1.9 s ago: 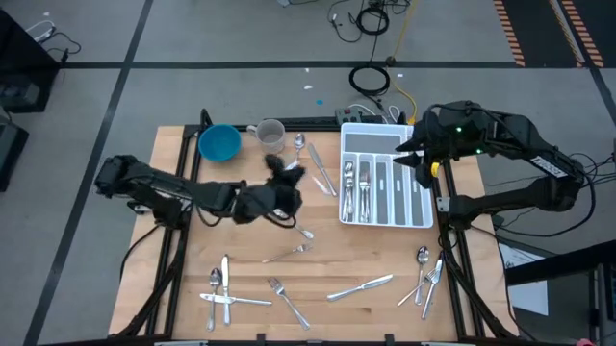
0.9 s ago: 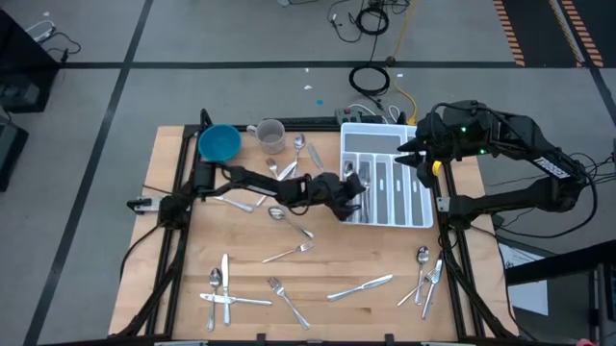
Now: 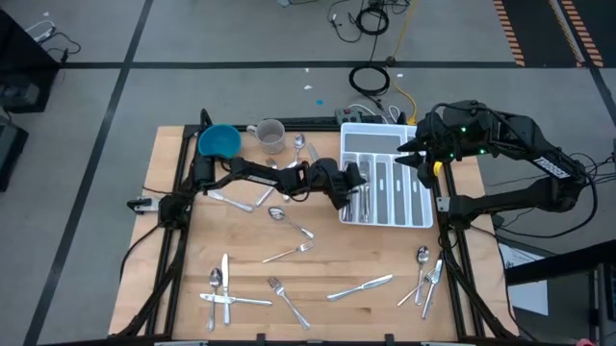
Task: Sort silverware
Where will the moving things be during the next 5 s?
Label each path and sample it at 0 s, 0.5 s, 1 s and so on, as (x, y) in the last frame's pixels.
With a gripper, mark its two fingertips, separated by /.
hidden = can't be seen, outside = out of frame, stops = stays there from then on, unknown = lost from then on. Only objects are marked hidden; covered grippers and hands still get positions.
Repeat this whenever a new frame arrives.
silver fork: (361, 196) (367, 196) (369, 196) (370, 194) (373, 196) (373, 196) (374, 196) (375, 196) (374, 193) (375, 185) (383, 181)
robot's left gripper: (366, 182)/(366, 182) (368, 185)/(368, 185) (370, 185)/(369, 185) (373, 185)/(373, 185) (370, 186)/(369, 186) (373, 178)/(372, 179) (376, 188)/(375, 188) (369, 187)/(368, 188) (376, 179)/(376, 179) (365, 174)/(364, 175) (387, 162)/(386, 163)
robot's right gripper: (395, 160)/(397, 151) (395, 160)/(397, 151) (395, 165)/(396, 156) (395, 166)/(396, 156) (396, 170)/(397, 158) (396, 169)/(397, 157) (397, 171)/(399, 159) (398, 171)/(399, 159) (395, 181)/(397, 170) (405, 184)/(408, 175) (421, 169)/(425, 160)

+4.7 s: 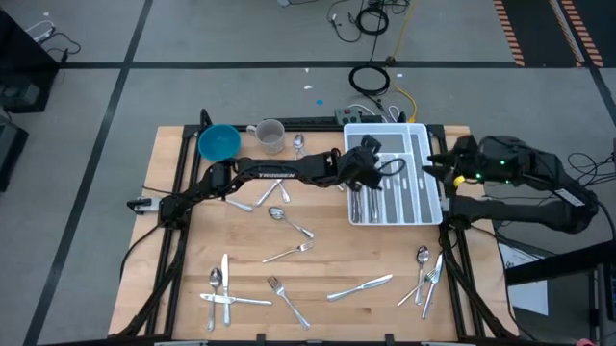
silver fork: (377, 180) (389, 182) (387, 181) (388, 182) (387, 183) (386, 185) (385, 186) (381, 188) (377, 190) (373, 194) (372, 195)
robot's left gripper: (379, 158)/(379, 159) (381, 165)/(380, 166) (378, 166)/(377, 167) (387, 165)/(387, 167) (384, 170)/(382, 177) (360, 163)/(356, 173) (342, 128)/(344, 141) (305, 119)/(310, 133) (296, 125)/(299, 139) (291, 128)/(295, 142) (290, 138)/(292, 151)
robot's right gripper: (420, 168)/(425, 159) (422, 176)/(426, 166) (409, 183)/(416, 172) (404, 181)/(410, 170) (407, 183)/(413, 171) (408, 185)/(415, 175) (389, 177)/(399, 174) (382, 184)/(395, 182) (373, 184)/(385, 182) (356, 178)/(366, 176) (351, 164)/(361, 156)

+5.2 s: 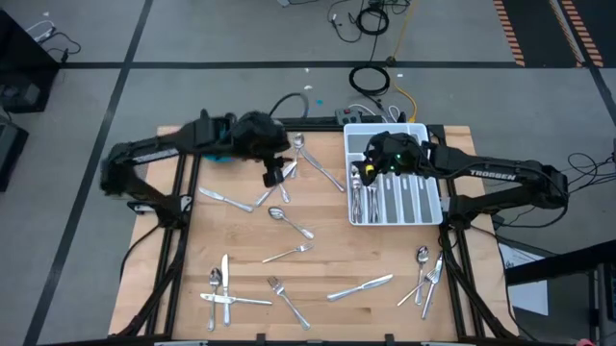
silver table knife: (276, 184) (276, 184) (276, 184) (276, 184) (277, 184) (277, 182) (284, 174) (319, 152) (350, 136) (369, 147) (387, 158)
robot's left gripper: (288, 148)/(291, 159) (278, 166)/(283, 172) (252, 162)/(260, 165) (261, 179)/(269, 182) (267, 183)/(274, 188) (275, 188)/(276, 189) (280, 176)/(282, 177) (312, 139)/(313, 139) (360, 138)/(361, 138) (385, 149)/(387, 149) (389, 162)/(390, 162)
robot's right gripper: (353, 163)/(362, 154) (342, 160)/(351, 150) (340, 163)/(349, 154) (340, 164)/(349, 155) (341, 167)/(349, 157) (341, 167)/(349, 157) (350, 159)/(357, 149) (380, 152)/(389, 143) (401, 147)/(409, 138) stops

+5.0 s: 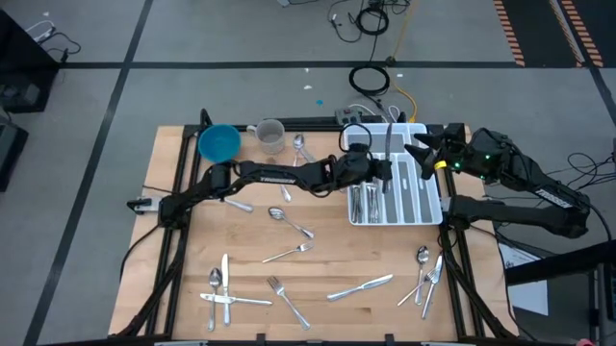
silver table knife: (387, 158) (389, 169) (391, 179) (389, 180) (390, 183) (390, 187) stops
robot's left gripper: (389, 162)/(390, 162) (392, 173)/(393, 173) (393, 182)/(394, 181) (391, 183)/(392, 183) (391, 190)/(392, 190) (389, 192)/(393, 191) (394, 186)/(399, 185) (406, 167)/(410, 167) (332, 131)/(336, 137) (230, 102)/(235, 109) (207, 111)/(213, 118)
robot's right gripper: (403, 145)/(412, 136) (403, 147)/(412, 137) (402, 148)/(411, 138) (402, 149)/(411, 138) (402, 149)/(411, 138) (401, 151)/(410, 140) (401, 152)/(409, 141) (423, 133)/(432, 120) (409, 134)/(422, 123) (338, 144)/(348, 131) (321, 143)/(330, 133)

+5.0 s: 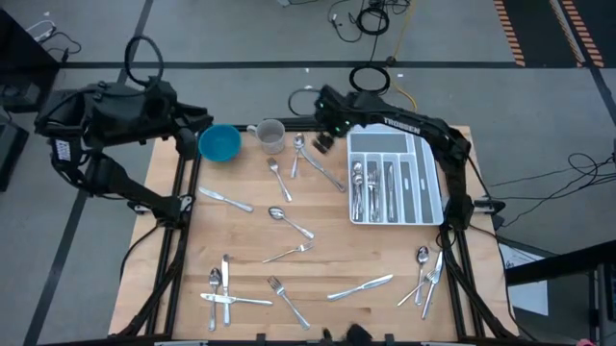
silver spoon: (421, 273) (421, 273) (421, 273) (421, 273) (421, 273) (421, 274) (420, 274) (414, 271) (405, 266) stops
slim silver fork: (417, 287) (417, 287) (417, 287) (417, 287) (417, 287) (417, 287) (418, 289) (416, 290) (413, 289) (412, 284) (413, 269)
robot's left gripper: (207, 111)/(213, 118) (178, 105)/(182, 113) (176, 101)/(181, 108) (186, 107)/(191, 114) (192, 108)/(196, 116) stops
robot's right gripper: (321, 143)/(330, 133) (373, 232)/(380, 220) (411, 236)/(426, 230) (415, 248)/(431, 245) (417, 252)/(433, 250) (413, 257)/(429, 256) (412, 258)/(418, 258) (401, 253)/(401, 253) (402, 238)/(403, 238) (398, 243)/(414, 242) (390, 248)/(403, 247)

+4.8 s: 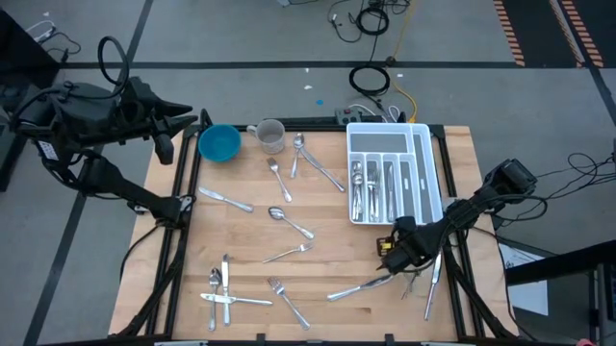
silver spoon: (405, 263) (404, 265) (393, 264) (383, 262) (373, 260) (362, 237) (358, 195) stops
slim silver fork: (413, 276) (413, 259) (411, 254) (410, 250) hidden hidden (408, 248) stops
robot's right gripper: (392, 247)/(407, 246) (390, 250)/(398, 250) (392, 252)/(392, 252) (385, 238)/(385, 238) (376, 232)/(376, 232) (348, 218)/(348, 218) (361, 149)/(361, 149) (357, 159)/(357, 159) (361, 166)/(361, 166) (356, 168)/(359, 168) (354, 159)/(361, 156)

